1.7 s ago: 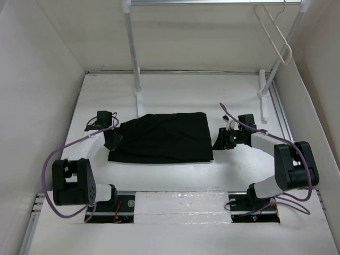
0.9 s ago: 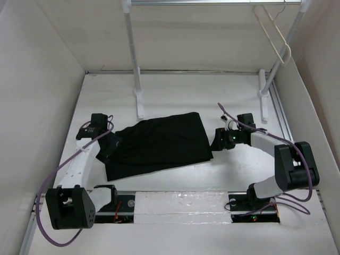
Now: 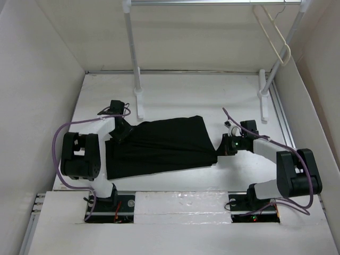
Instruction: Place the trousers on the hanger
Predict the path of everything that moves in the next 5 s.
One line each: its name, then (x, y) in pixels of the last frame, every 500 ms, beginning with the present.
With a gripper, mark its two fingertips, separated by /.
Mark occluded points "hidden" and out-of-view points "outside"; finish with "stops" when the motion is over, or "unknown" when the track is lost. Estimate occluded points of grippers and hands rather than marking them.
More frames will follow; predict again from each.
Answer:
cream plastic hanger: (273, 33) (273, 33) (273, 33) (273, 33) (273, 33) (271, 33) (268, 33) (254, 54) (231, 96) (227, 108) (226, 112)
robot's left gripper: (124, 141)/(131, 136) (123, 117)/(132, 111) (192, 108)/(193, 108) (188, 120)/(189, 120) (187, 120)/(188, 120) (187, 120)/(189, 120) (187, 121)/(189, 121) (201, 86)/(206, 86) (226, 95)/(236, 96) (228, 106)/(235, 106) (227, 111)/(232, 110)
robot's right gripper: (215, 154)/(215, 154) (216, 144)/(224, 141) (258, 22)/(259, 21) (289, 29)/(307, 27) (279, 41)/(293, 39) (276, 46)/(279, 46) (278, 36)/(278, 36) (263, 77)/(264, 77) (238, 109)/(238, 109) (234, 121)/(234, 121) (233, 125)/(233, 125)

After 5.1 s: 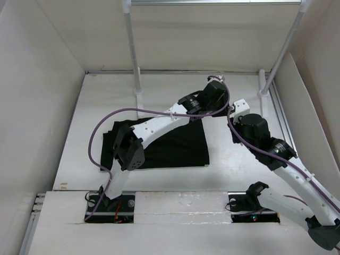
black trousers: (156, 143) (156, 143) (156, 143) (156, 143) (156, 143) (156, 143) (156, 143) (160, 143) (172, 142) (182, 142) (185, 139)
cream plastic hanger: (225, 113) (224, 121) (215, 132) (210, 142) (210, 144) (209, 145) (207, 144) (204, 143) (193, 144) (183, 145) (183, 140)
robot's left gripper: (226, 112)/(231, 112) (222, 120)/(225, 119) (216, 125)/(217, 125) (206, 139)/(208, 138) (205, 142)/(206, 141) (206, 143)/(207, 143) (202, 143)/(203, 142) (198, 142)/(199, 141) (189, 142)/(190, 142) (180, 143)/(181, 142) (179, 138)/(180, 138)
robot's right gripper: (231, 127)/(234, 126) (227, 135)/(234, 131) (229, 127)/(238, 123) (223, 134)/(223, 134) (215, 133)/(216, 133) (207, 139)/(212, 138) (201, 140)/(206, 139) (206, 139)/(206, 139) (223, 134)/(223, 134) (227, 130)/(227, 130) (226, 134)/(226, 134)

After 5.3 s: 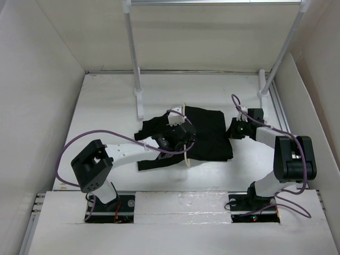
black trousers: (186, 137) (191, 129) (203, 116) (207, 114) (207, 116) (206, 109) (206, 101) (206, 94) (206, 82) (220, 61) (250, 50)
cream plastic hanger: (185, 135) (194, 116) (206, 103) (210, 102) (209, 104) (209, 100) (210, 95) (209, 84) (211, 69) (235, 47) (262, 39)
robot's left gripper: (184, 130)/(186, 130) (195, 107)/(196, 107) (206, 92)/(208, 92) (209, 94)/(211, 94) (210, 97)/(211, 97) (208, 95)/(209, 95) (208, 94)/(220, 94) (198, 83)/(218, 82) (181, 72)/(199, 69) (180, 73)/(198, 70) (180, 88)/(197, 86)
robot's right gripper: (224, 135)/(224, 135) (224, 119)/(234, 117) (213, 114)/(219, 110) (203, 116)/(208, 114) (198, 116)/(202, 116) (200, 119)/(200, 119) (207, 114)/(208, 115) (213, 101)/(214, 102) (216, 87)/(217, 88) (239, 66)/(239, 67) (260, 52)/(259, 53)

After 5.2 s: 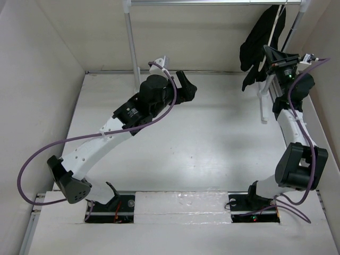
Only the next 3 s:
black trousers: (262, 45) (266, 41) (270, 43) (269, 47) (264, 55) (262, 57) (262, 55)
cream plastic hanger: (273, 36) (276, 32) (277, 32) (276, 33) (274, 33) (275, 34) (279, 35)
robot's left gripper: (179, 90)/(196, 87) (178, 91)/(195, 88) (179, 91)/(195, 89) (179, 92)/(196, 89) (179, 92)/(196, 89) (176, 88)/(195, 85) (157, 100)/(176, 96)
robot's right gripper: (266, 45)/(265, 46) (272, 34)/(271, 36) (270, 38)/(269, 39) (269, 40)/(268, 41) (283, 32)/(279, 43) (263, 49)/(273, 51) (237, 120)/(255, 115)

